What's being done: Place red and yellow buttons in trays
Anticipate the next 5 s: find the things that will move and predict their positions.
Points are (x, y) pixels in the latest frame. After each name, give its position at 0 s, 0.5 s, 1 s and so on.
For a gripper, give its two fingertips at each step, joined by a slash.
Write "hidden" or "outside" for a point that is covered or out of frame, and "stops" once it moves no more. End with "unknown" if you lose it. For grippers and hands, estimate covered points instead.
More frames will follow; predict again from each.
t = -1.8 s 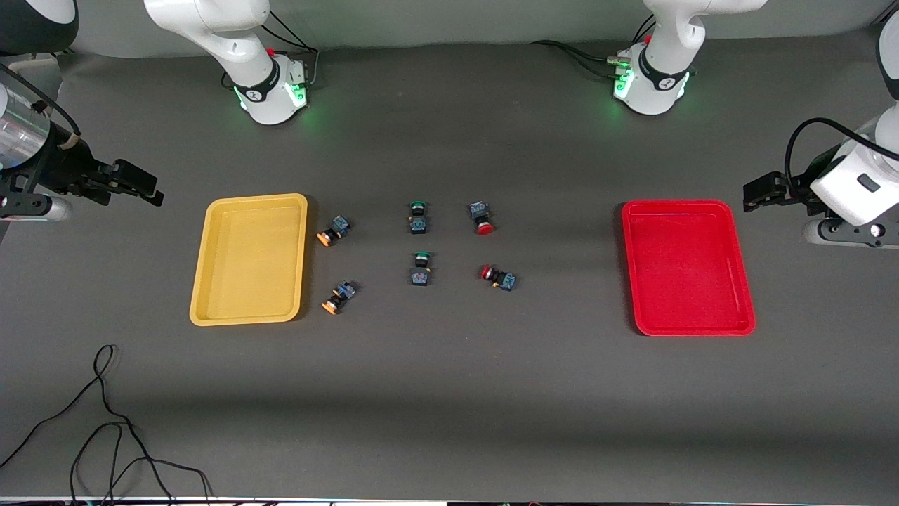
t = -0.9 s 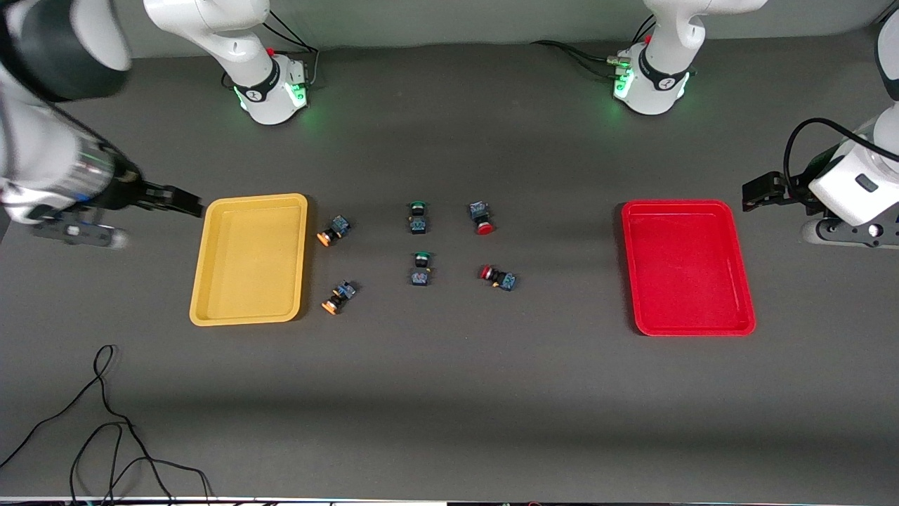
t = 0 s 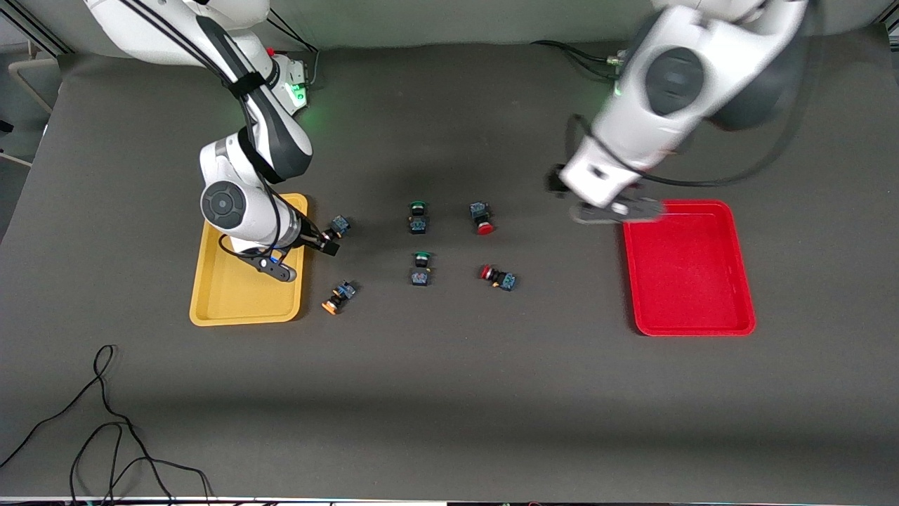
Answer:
yellow push button: (333, 231) (333, 231) (334, 231) (336, 232) (337, 233) (288, 233) (243, 234) (241, 234) (251, 235) stops
red push button: (480, 218) (480, 218) hidden hidden hidden hidden (671, 222) (663, 236) (653, 253) stops
robot's left gripper: (558, 194)/(607, 191) (465, 178)/(508, 173) (456, 217)/(493, 211) (464, 229)/(498, 221) (476, 232)/(488, 229) (503, 228)/(517, 225) (637, 228)/(652, 228) (652, 261)/(665, 261) (649, 263)/(683, 265) (634, 258)/(678, 253) (512, 280)/(543, 255)
robot's right gripper: (300, 231)/(332, 247) (313, 229)/(341, 249) (322, 225)/(347, 246) (331, 232)/(342, 241) (332, 232)/(343, 241) (292, 228)/(303, 238) (222, 235)/(234, 243) (240, 235)/(251, 243) (243, 234)/(257, 244) (231, 235)/(256, 254) (227, 261)/(256, 277)

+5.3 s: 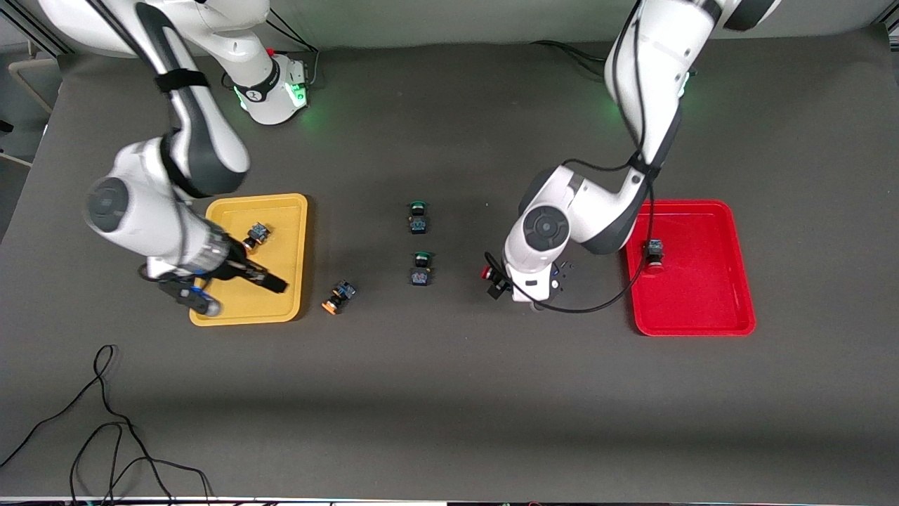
yellow push button: (339, 297) (339, 297) (330, 294) (316, 289) (301, 285) (244, 276) (228, 275) (245, 280) (258, 284) stops
red push button: (499, 277) (499, 277) (548, 270) (628, 259) (709, 248) (706, 253) (699, 256) stops
robot's left gripper: (498, 289)/(522, 261) (501, 297)/(518, 274) (505, 295)/(514, 283) (568, 269)/(585, 261) (706, 259)/(725, 259) (699, 267)/(716, 269) (701, 267)/(740, 271) (750, 251)/(801, 257) (767, 216)/(824, 223) (746, 214)/(804, 223) (748, 212)/(807, 217)
robot's right gripper: (252, 270)/(283, 288) (307, 279)/(338, 298) (327, 283)/(355, 302) (338, 292)/(348, 299) (304, 282)/(315, 290) (235, 267)/(246, 274) (240, 269)/(249, 275) (249, 275)/(259, 281) (249, 278)/(264, 286) (212, 271)/(242, 288) (132, 225)/(172, 230)

